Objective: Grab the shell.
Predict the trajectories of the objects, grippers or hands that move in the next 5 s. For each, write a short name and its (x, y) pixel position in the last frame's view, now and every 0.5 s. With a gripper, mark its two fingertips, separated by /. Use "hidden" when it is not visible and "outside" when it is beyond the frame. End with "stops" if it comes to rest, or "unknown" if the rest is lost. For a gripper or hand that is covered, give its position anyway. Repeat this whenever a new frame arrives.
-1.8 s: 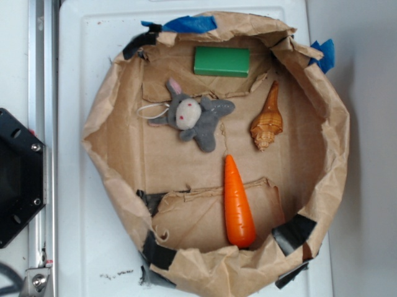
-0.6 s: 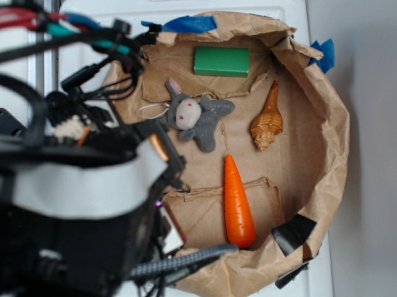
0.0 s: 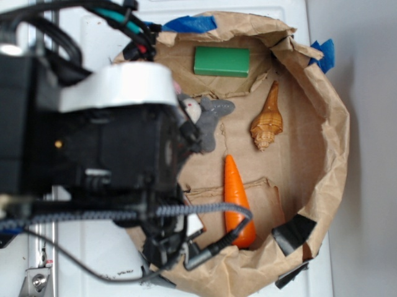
brown spiral shell: (267, 121) (267, 121) (267, 121) (267, 121) (267, 121) (267, 121) (267, 121) hidden hidden hidden (288, 114)
robot's right gripper: (142, 143)/(183, 213) (142, 143)/(184, 213) (152, 139)/(192, 196) (203, 118)/(242, 163) (216, 140)/(253, 186) (218, 143)/(256, 187) (241, 129)/(278, 170) (251, 127)/(287, 168) (266, 117)/(300, 157) (275, 119)/(300, 149) (273, 118)/(298, 146)

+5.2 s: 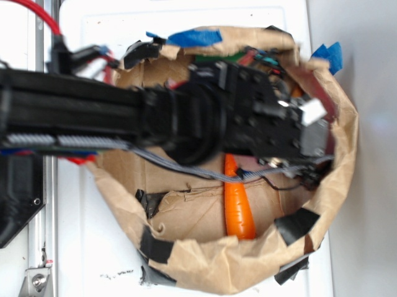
brown spiral shell: (288, 114) (284, 111) (280, 108) hidden hidden hidden hidden hidden (280, 108) hidden hidden
gray plush bunny: (195, 118) (190, 121) (185, 124) (185, 124) (185, 124) (185, 124) (185, 124) (185, 124) hidden (178, 124) (176, 132)
robot's right gripper: (264, 120)/(288, 147) (229, 133)/(240, 147) (230, 128)/(243, 143) (246, 124)/(278, 156) (247, 124)/(288, 162) (255, 105)/(298, 141) (257, 97)/(301, 130) (254, 99)/(295, 131) (263, 109)/(298, 137) (267, 114)/(297, 140) (211, 129)/(239, 161)

